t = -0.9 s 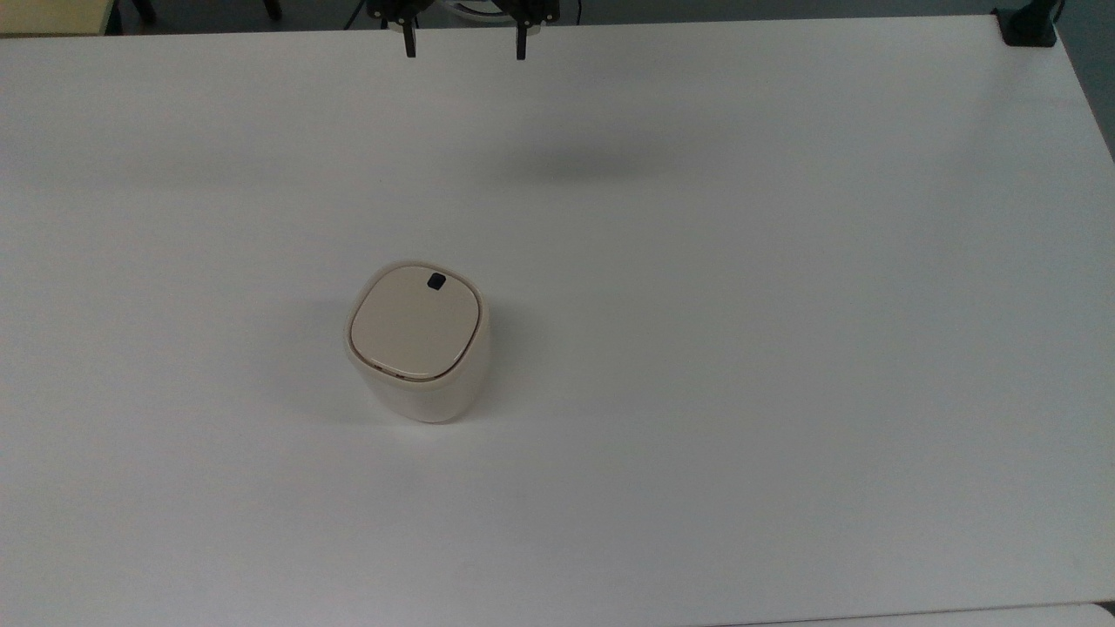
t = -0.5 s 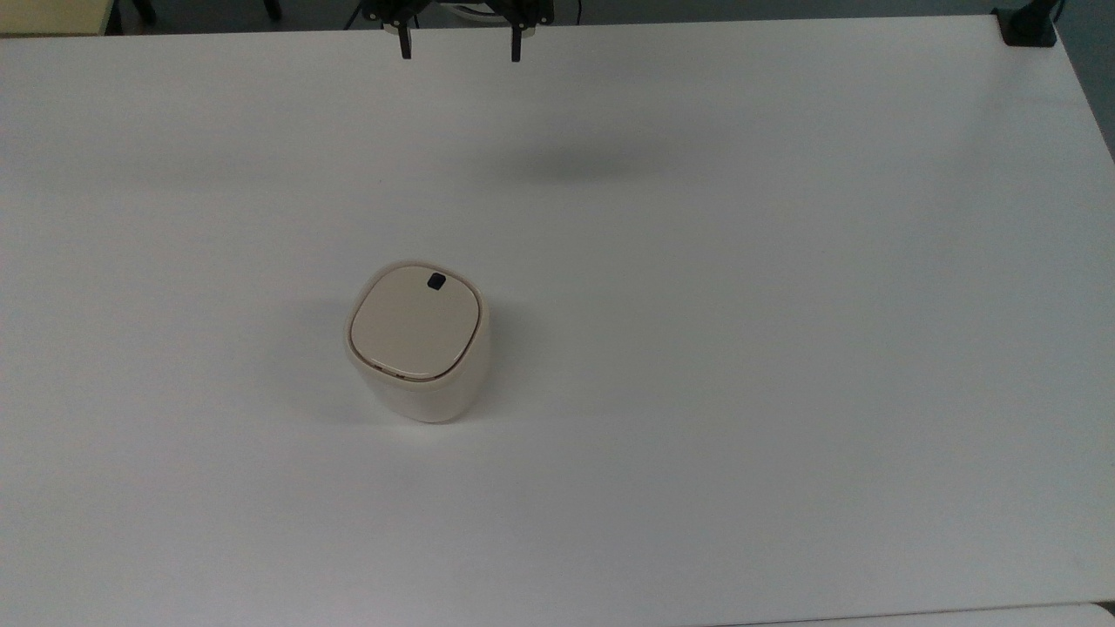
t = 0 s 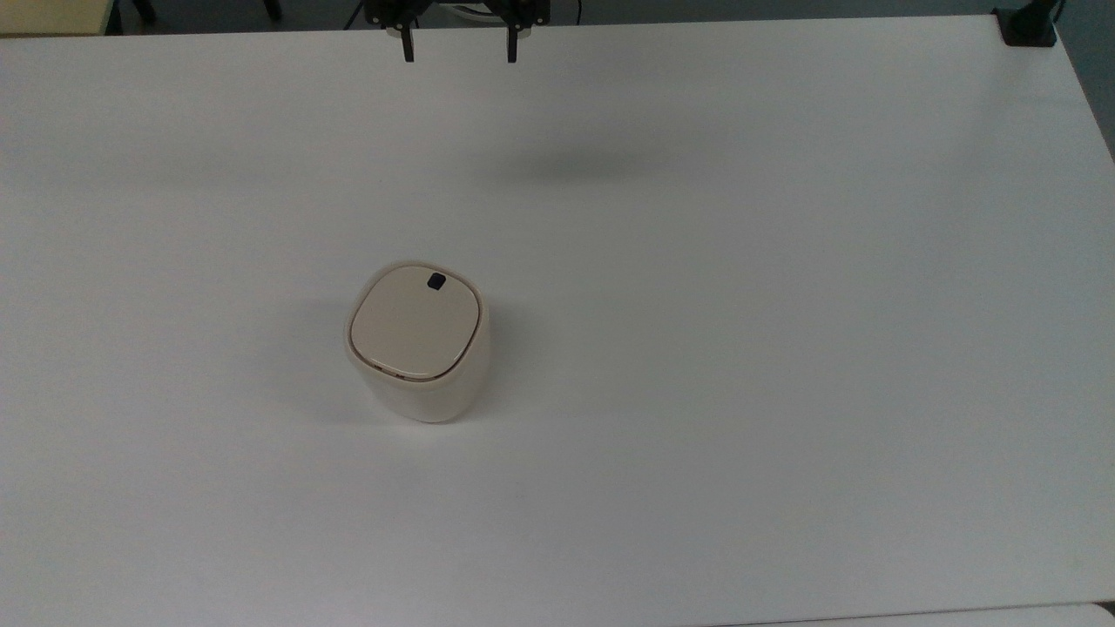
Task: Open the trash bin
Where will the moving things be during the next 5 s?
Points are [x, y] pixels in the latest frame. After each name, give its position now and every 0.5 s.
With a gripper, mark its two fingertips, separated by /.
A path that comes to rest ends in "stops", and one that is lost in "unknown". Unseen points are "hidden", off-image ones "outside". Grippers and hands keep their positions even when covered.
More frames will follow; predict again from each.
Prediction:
beige trash bin lid: [415, 322] [415, 322] [415, 322] [415, 322] [415, 322] [415, 323] [413, 323] [403, 327] [387, 336] stops
gripper: [417, 59]/[506, 59] [456, 78]/[470, 78] [439, 168]/[452, 170] [446, 258]/[447, 258] [446, 288]/[447, 289] [441, 294]/[442, 294] [441, 295]/[442, 296] [438, 250]/[439, 250] [466, 113]/[467, 113] [449, 91]/[473, 90] [398, 74]/[493, 74]

